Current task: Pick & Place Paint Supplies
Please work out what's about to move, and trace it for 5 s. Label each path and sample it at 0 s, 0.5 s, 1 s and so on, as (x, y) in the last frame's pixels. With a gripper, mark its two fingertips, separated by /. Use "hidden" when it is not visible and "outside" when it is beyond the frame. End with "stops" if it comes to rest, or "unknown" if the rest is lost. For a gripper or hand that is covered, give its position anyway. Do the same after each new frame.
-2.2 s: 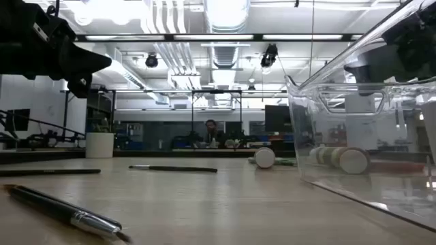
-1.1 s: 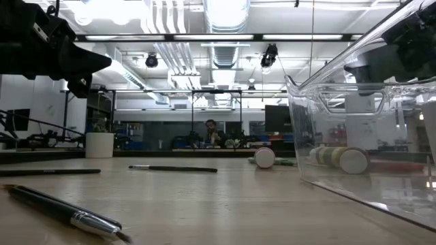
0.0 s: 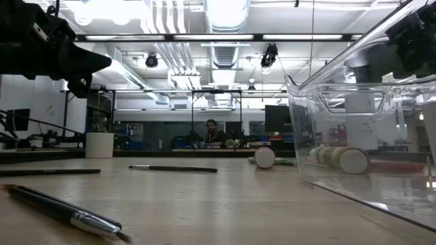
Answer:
robot's right gripper: (357, 54)/(345, 62) (357, 56)/(345, 66) (357, 57)/(345, 65) (357, 56)/(345, 66) (357, 56)/(345, 65) (357, 56)/(345, 65) (357, 56)/(345, 65) (354, 54)/(344, 65) (360, 20)/(347, 33) (349, 26)/(340, 39) (343, 14)/(338, 24)

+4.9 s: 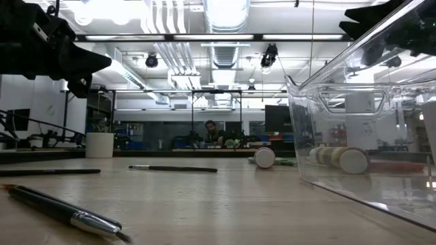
robot's right gripper: (343, 14)/(338, 24) (344, 8)/(339, 19) (313, 15)/(312, 25) (306, 54)/(311, 59) (308, 80)/(317, 83) (314, 121)/(324, 120) (313, 137)/(327, 134) (307, 144)/(327, 140) (309, 156)/(331, 154) (307, 165)/(329, 164) (313, 166)/(327, 166)

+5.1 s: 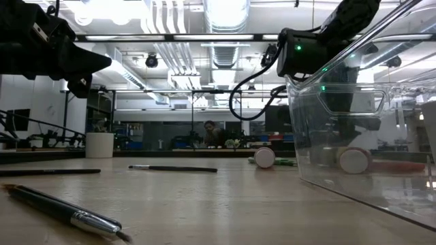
yellow paint bottle: (334, 156) (340, 146) (339, 126) (341, 127) (343, 136) stops
robot's right gripper: (314, 166)/(326, 166) (311, 149)/(324, 149) (322, 101)/(334, 105) (326, 108)/(339, 111) (327, 112)/(339, 114) (327, 88)/(339, 93) (332, 102)/(344, 105) (335, 113)/(346, 114) (337, 116)/(349, 116) stops

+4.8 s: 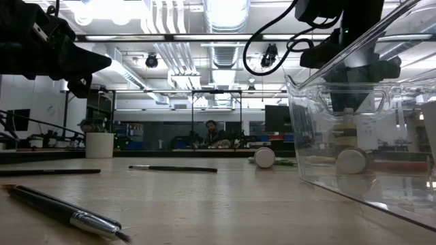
yellow paint bottle: (345, 135) (347, 135) (364, 91) (394, 59) hidden hidden hidden hidden hidden hidden hidden
robot's right gripper: (339, 116)/(348, 117) (341, 116)/(349, 116) (357, 65)/(364, 65) (415, 24)/(426, 28) outside outside outside outside outside outside outside

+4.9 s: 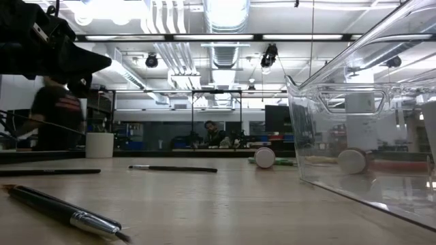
red paint bottle: (355, 161) (355, 161) (355, 161) (355, 161) (355, 161) (355, 161) (353, 161) (334, 159) (325, 158) (319, 157) (316, 157)
green paintbrush: (278, 161) (278, 161) (278, 161) (278, 161) (278, 161) (278, 161) (278, 161) (277, 161) (273, 161) (269, 161) (268, 161)
robot's right gripper: outside (364, 53)/(353, 57) (342, 89)/(319, 88) (369, 129)/(337, 129) (368, 140)/(338, 142) (363, 131)/(337, 140) (375, 146)/(348, 155) (354, 156)/(338, 161) (332, 157)/(330, 160) (302, 115)/(302, 122) (287, 131)/(285, 133)

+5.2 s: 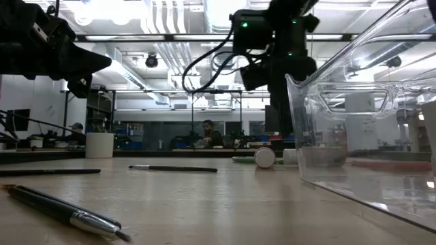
red paint bottle: (315, 157) (317, 157) (315, 157) (315, 157) (316, 157) (316, 157) (313, 151) (300, 133) (287, 115) (282, 114) (282, 128)
robot's right gripper: (284, 136)/(283, 138) (284, 145)/(283, 144) (286, 150)/(285, 148) (291, 158)/(290, 156) (293, 166)/(291, 163) (294, 166)/(293, 165) (287, 155)/(287, 154) (257, 103)/(260, 103) (262, 90)/(265, 92) (273, 99)/(275, 101) (271, 110)/(273, 113)

